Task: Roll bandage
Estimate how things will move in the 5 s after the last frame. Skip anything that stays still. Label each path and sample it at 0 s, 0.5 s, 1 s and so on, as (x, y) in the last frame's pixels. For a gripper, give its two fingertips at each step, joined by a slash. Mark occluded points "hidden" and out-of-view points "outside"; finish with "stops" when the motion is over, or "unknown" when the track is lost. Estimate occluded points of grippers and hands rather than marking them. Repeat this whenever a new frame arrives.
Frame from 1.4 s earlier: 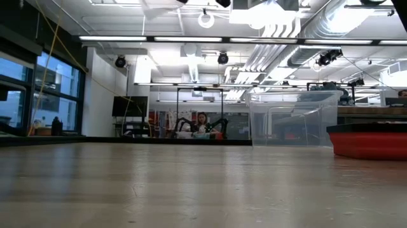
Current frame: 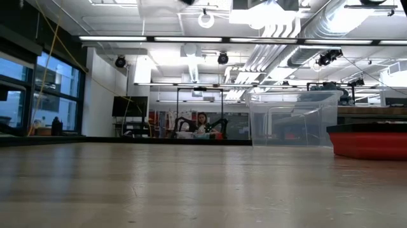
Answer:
clear plastic bag with blue bandage roll: (167, 4) (169, 5) (172, 6) (178, 8) (190, 11) (214, 23) (274, 65) (289, 96) (292, 115) (287, 116) (286, 117)
robot's right gripper: outside outside outside outside outside outside (271, 37)/(271, 37) (277, 68)/(277, 68) (280, 82)/(281, 82) (294, 89)/(298, 90) (302, 106)/(302, 106)

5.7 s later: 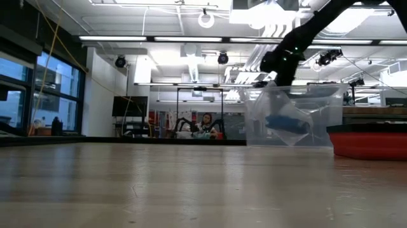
clear plastic bag with blue bandage roll: (282, 118) (284, 116) (262, 117) (240, 119) (218, 120) (182, 129) stops
clear plastic bin: (294, 115) (293, 111) (272, 111) (251, 110) (230, 110) (191, 108) stops
robot's left gripper: outside outside outside outside (120, 44)/(120, 44) (132, 46)/(132, 46) (124, 65)/(124, 65) (123, 62)/(123, 62) (123, 66)/(123, 66) stops
robot's right gripper: (275, 119)/(275, 119) (239, 91)/(239, 91) (339, 75)/(339, 75) (321, 107)/(321, 107) (284, 107)/(284, 107) (253, 97)/(253, 97) (253, 68)/(253, 68) (270, 60)/(270, 60) (275, 74)/(275, 74) (292, 99)/(292, 99) (313, 128)/(313, 128)

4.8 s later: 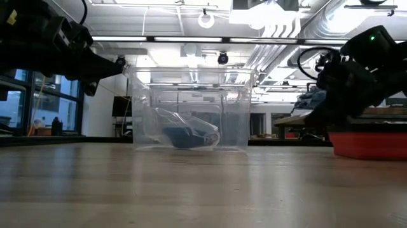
red container with black rim: (371, 141) (378, 142) (382, 142) stops
robot's left gripper: (122, 69)/(122, 69) (122, 71)/(122, 71) (122, 71)/(122, 71) (122, 72)/(122, 72) (107, 84)/(106, 84) (105, 55)/(105, 55) stops
robot's right gripper: (302, 121)/(302, 121) (314, 91)/(314, 91) (319, 58)/(319, 58) (318, 61)/(318, 61) stops

